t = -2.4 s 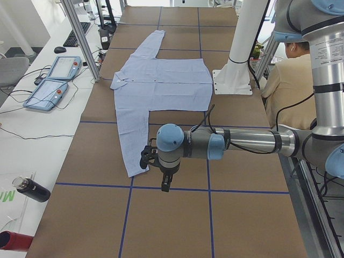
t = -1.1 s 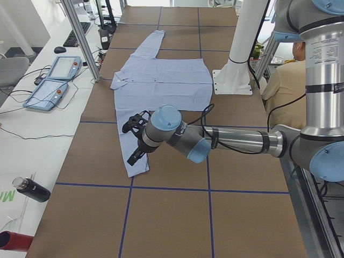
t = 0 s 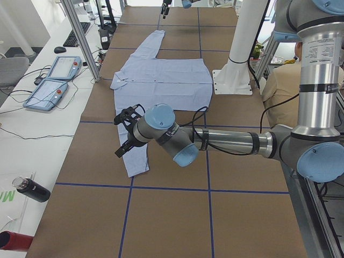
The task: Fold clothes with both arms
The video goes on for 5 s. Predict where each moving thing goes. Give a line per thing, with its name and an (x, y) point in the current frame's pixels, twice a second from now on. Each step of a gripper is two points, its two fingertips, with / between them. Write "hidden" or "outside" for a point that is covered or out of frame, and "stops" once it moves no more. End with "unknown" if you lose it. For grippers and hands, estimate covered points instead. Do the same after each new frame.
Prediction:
robot's right gripper: (162, 24)/(160, 19) (162, 30)/(160, 26) (163, 33)/(161, 28) (163, 34)/(162, 29) (163, 34)/(162, 31) (161, 33)/(161, 33) (157, 32)/(157, 32) (144, 40)/(144, 40) (130, 51)/(130, 51) (123, 59)/(123, 59) (126, 70)/(128, 69)

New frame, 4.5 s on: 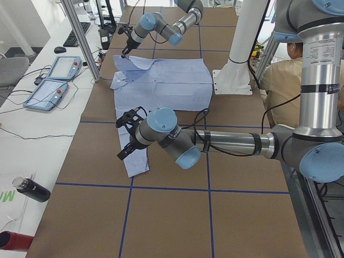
robot's left gripper: (122, 155)/(136, 142) (123, 156)/(137, 143) (122, 156)/(137, 143) (120, 153)/(135, 141) (121, 155)/(133, 142) (125, 159)/(134, 145) (133, 168)/(141, 155) (140, 169)/(147, 157) (144, 172)/(151, 160) (143, 172)/(149, 160) (142, 171)/(148, 161)
robot's right gripper: (123, 58)/(123, 58) (126, 70)/(127, 68) (125, 74)/(131, 68) (126, 62)/(131, 54) (136, 40)/(139, 34) (149, 18)/(150, 13) (159, 10)/(159, 5) stops

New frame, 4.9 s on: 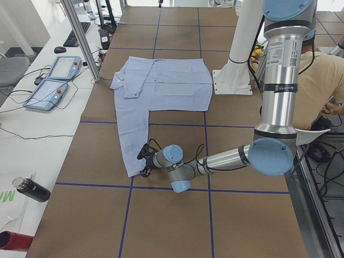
light blue long-sleeved shirt: (153, 95) (154, 94) (154, 93) (154, 91) (156, 89) (159, 86) (160, 84) stops
robot's left gripper: (142, 172)/(148, 161) (143, 167)/(145, 163) (143, 155)/(144, 154) (131, 129)/(132, 128) (123, 91)/(124, 90) (133, 62)/(133, 62) (139, 60)/(139, 59) (144, 57)/(144, 50) (144, 58)/(146, 49) (151, 70)/(156, 61) (164, 81)/(169, 70)
robot's right gripper: (160, 8)/(159, 4) (159, 8)/(159, 4) (159, 8)/(159, 4) (160, 8)/(159, 4) (160, 9)/(160, 4) (160, 9)/(160, 4) (160, 9)/(160, 4) (160, 9)/(160, 4) (159, 10)/(159, 6) (163, 23)/(164, 20) (178, 41)/(179, 37)

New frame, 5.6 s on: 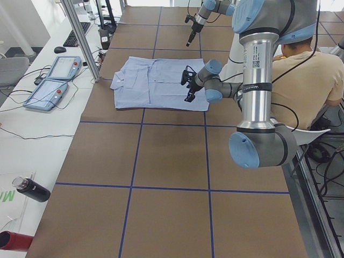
robot's left gripper: (187, 102)/(189, 90) (195, 111)/(195, 100) (198, 110)/(199, 104) (202, 111)/(202, 105) (204, 111)/(204, 106) (205, 111)/(205, 106) (205, 112)/(205, 107) (205, 110)/(205, 107) (205, 109)/(205, 108) (205, 109)/(205, 109) (205, 104)/(205, 103)

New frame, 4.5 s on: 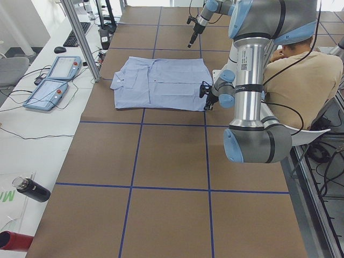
robot's left gripper: (205, 109)/(205, 109) (205, 104)/(205, 104) (207, 99)/(207, 99) (207, 99)/(207, 99) (207, 100)/(207, 100) (206, 100)/(206, 100) (206, 100)/(206, 99) (206, 99)/(206, 99) (206, 99)/(206, 99) (206, 98)/(206, 97) (206, 83)/(206, 83)
robot's right gripper: (189, 48)/(190, 44) (189, 48)/(191, 44) (191, 53)/(192, 49) (193, 56)/(194, 52) (197, 57)/(198, 55) (200, 58)/(201, 56) (202, 59)/(203, 57) (203, 60)/(203, 59) (203, 61)/(204, 60) (201, 56)/(201, 56) (196, 35)/(196, 35)

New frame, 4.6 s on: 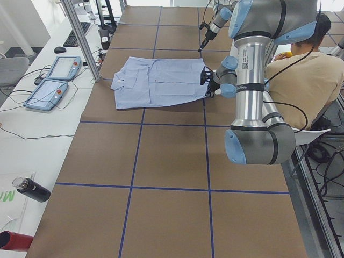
robot's left gripper: (206, 96)/(206, 96) (207, 78)/(207, 78) (206, 78)/(206, 78) (204, 82)/(204, 81) (202, 83)/(202, 83) (201, 84)/(201, 84) (201, 84)/(201, 84) (201, 84)/(201, 84) (201, 83)/(201, 83) (202, 75)/(202, 74) (192, 69)/(192, 69)
robot's right gripper: (199, 52)/(199, 52) (197, 32)/(197, 32) (198, 38)/(198, 38) (197, 58)/(198, 54) (200, 61)/(202, 56) (204, 61)/(205, 58) (205, 63)/(207, 60) (206, 64)/(207, 62) (205, 60)/(205, 60) (198, 37)/(198, 37) (191, 27)/(191, 27)

